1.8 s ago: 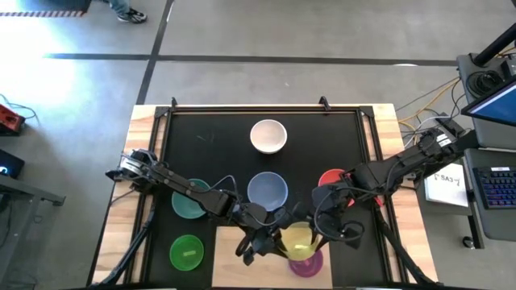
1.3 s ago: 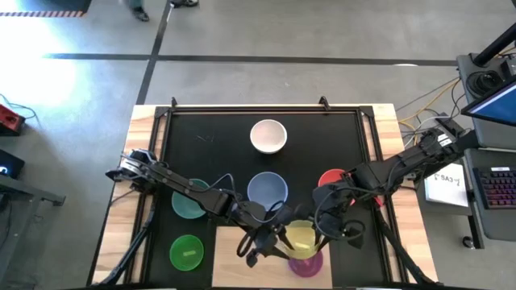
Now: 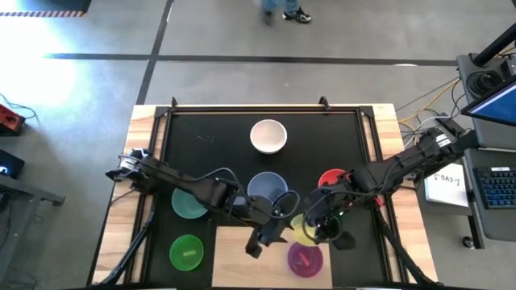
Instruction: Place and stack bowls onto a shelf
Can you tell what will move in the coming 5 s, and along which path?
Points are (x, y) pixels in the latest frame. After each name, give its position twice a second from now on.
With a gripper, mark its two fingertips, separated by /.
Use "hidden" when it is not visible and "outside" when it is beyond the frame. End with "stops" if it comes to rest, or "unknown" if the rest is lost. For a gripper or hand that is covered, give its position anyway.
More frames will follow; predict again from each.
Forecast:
yellow translucent bowl: (307, 230) (305, 248) (302, 255) stops
left gripper: (288, 242)/(294, 229) (276, 238)/(281, 224) (269, 242)/(274, 228) (264, 246)/(269, 232) (265, 246)/(269, 232) (265, 246)/(269, 231) (265, 246)/(269, 231) (258, 244)/(262, 230) (233, 243)/(239, 229) (201, 253)/(212, 243) (187, 264)/(198, 256)
right gripper: (318, 237)/(321, 240) (315, 255)/(318, 258) (313, 262)/(316, 265) (311, 266)/(315, 269) (312, 266)/(315, 269) (312, 263)/(315, 267) (313, 263)/(316, 267) (311, 262)/(317, 267) (307, 258)/(316, 266) stops

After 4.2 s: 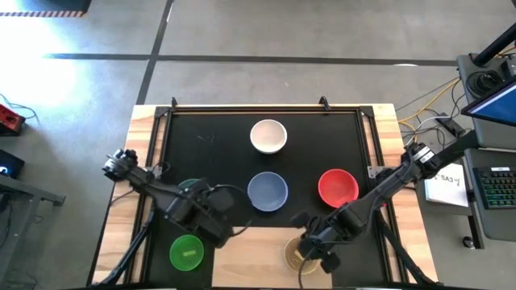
green translucent bowl: (186, 252) (186, 252) (186, 252) (186, 252) (186, 250) (186, 240) (186, 231) (191, 216) (205, 194) (218, 172) (240, 160)
left gripper: (219, 242)/(227, 230) (193, 259)/(204, 250) (185, 266)/(196, 259) (187, 267)/(195, 258) (187, 263)/(192, 255) (183, 251)/(188, 245) (180, 240)/(184, 235) (182, 224)/(186, 221) (193, 203)/(196, 200) (205, 182)/(206, 178) (230, 172)/(231, 168)
right gripper: (305, 256)/(315, 265) (305, 257)/(316, 266) (306, 259)/(317, 268) (306, 259)/(317, 268) (306, 259)/(317, 268) (306, 259)/(317, 268) (306, 259)/(317, 268) (300, 248)/(310, 258) (287, 221)/(293, 234) (274, 193)/(276, 209) (264, 152)/(267, 168)

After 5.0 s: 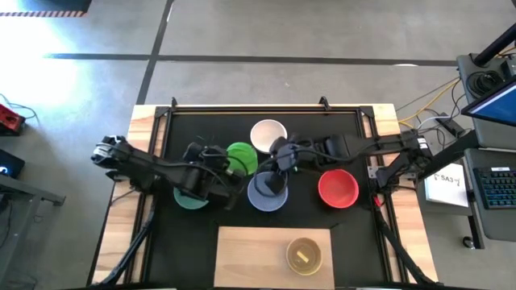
green translucent bowl: (240, 160) (253, 155) (259, 156) (263, 158) (272, 160) (292, 180) (306, 204) (314, 251) (310, 259) stops
left gripper: (230, 172)/(231, 168) (243, 168)/(244, 164) (249, 169)/(251, 164) (252, 171)/(254, 164) (258, 175)/(257, 161) (263, 189)/(261, 173) (255, 212)/(255, 196) (247, 225)/(251, 209) stops
right gripper: (264, 152)/(267, 168) (264, 148)/(268, 164) (268, 148)/(271, 161) (270, 151)/(272, 157) (279, 151)/(280, 156) (295, 167)/(297, 170) (305, 190)/(308, 193) (313, 234)/(316, 237) (308, 242)/(311, 245) (306, 242)/(309, 244) (304, 240)/(311, 245)

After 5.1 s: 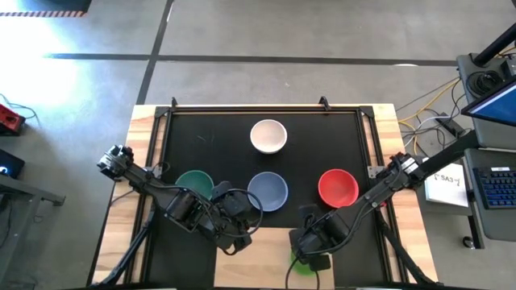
blue bowl: (268, 192) (268, 192) (268, 192) (267, 192) (267, 193) (267, 197) (269, 210) (261, 249) (256, 260) (253, 261) (251, 262)
left gripper: (245, 226)/(249, 210) (255, 213)/(260, 198) (258, 193)/(264, 179) (259, 187)/(264, 177) (260, 185)/(263, 178) (261, 185)/(262, 181) (261, 198)/(263, 194) (256, 234)/(258, 230) (251, 244)/(253, 240) (248, 246)/(252, 239) (243, 230)/(250, 218)
right gripper: (304, 239)/(311, 246) (312, 225)/(320, 234) (318, 215)/(326, 226) (318, 212)/(326, 223) (316, 210)/(324, 221) stops

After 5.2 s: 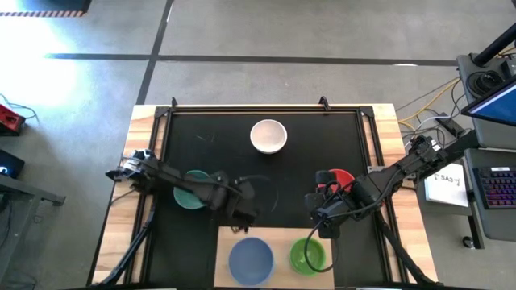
teal bowl: (193, 190) (193, 190) (192, 189) (190, 185) (195, 177) (215, 171) (243, 178) (255, 212) (249, 233) (246, 246) (248, 251)
left gripper: (241, 212)/(248, 199) (214, 194)/(220, 181) (198, 182)/(203, 172) (198, 177)/(201, 173) (202, 171)/(204, 168) (215, 168)/(218, 165) (233, 178)/(236, 176) (241, 216)/(245, 214) (235, 240)/(238, 238) (231, 256)/(234, 253) (233, 259)/(236, 256)

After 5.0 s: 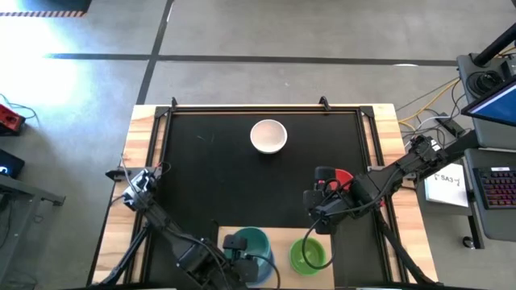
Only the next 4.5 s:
left gripper: (233, 259)/(236, 256) (232, 255)/(239, 251) (232, 252)/(242, 246) (236, 237)/(248, 230) (246, 203)/(256, 194) (250, 171)/(258, 160) (250, 151)/(257, 139) (253, 147)/(259, 136) (254, 144)/(258, 138) (252, 143)/(255, 139)

